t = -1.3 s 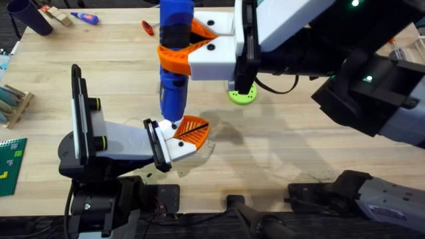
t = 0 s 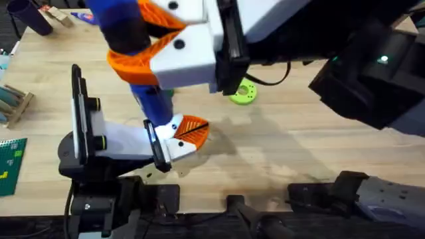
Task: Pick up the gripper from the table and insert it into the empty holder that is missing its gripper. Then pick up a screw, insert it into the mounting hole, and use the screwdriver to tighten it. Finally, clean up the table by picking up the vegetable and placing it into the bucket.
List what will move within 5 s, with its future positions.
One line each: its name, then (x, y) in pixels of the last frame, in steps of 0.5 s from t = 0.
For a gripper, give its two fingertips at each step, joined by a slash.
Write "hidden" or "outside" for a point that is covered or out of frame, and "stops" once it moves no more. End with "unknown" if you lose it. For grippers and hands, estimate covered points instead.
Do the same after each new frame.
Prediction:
blue electric screwdriver: (135, 52) (136, 54) (138, 56) (139, 58) (140, 61) (141, 64) (142, 65) (142, 66) (143, 67) (143, 67) (140, 43)
right gripper: (108, 54)/(116, 16) (113, 59)/(119, 22) (117, 64)/(123, 28) (120, 68)/(125, 33) (121, 71)/(126, 36) (123, 73)/(128, 39) (124, 74)/(129, 41) (125, 75)/(130, 41) (125, 75)/(130, 42) (126, 76)/(131, 42) (114, 34)/(120, 19)

